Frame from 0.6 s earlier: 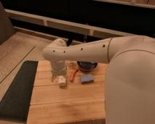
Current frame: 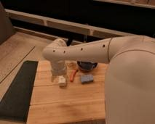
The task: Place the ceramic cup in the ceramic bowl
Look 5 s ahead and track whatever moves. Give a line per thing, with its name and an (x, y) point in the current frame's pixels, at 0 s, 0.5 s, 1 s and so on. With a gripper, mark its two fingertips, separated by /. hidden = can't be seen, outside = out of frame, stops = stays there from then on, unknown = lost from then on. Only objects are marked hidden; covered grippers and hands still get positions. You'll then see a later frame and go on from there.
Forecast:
robot's right gripper: (53, 82)/(68, 80) (53, 82)/(69, 80) (53, 82)/(69, 80) (53, 82)/(69, 80) (55, 68)/(70, 66) (57, 60)/(71, 58) (65, 55)/(79, 55) (73, 47)/(86, 48) (73, 48)/(85, 49) (70, 52)/(82, 50) (70, 52)/(81, 50)

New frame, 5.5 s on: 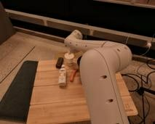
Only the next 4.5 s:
white ceramic cup: (70, 59) (70, 59) (69, 59) (68, 51) (75, 45) (87, 44) (89, 51) (90, 56) (88, 58) (87, 59)
robot's right gripper: (69, 54)/(80, 53) (70, 56)/(81, 56) (71, 58)/(75, 58) (71, 51)/(72, 51) (78, 42)/(79, 42) (91, 44)/(92, 45) (93, 52)/(94, 53) (92, 56)/(93, 57) (90, 58)/(91, 58) (87, 58)/(93, 60)

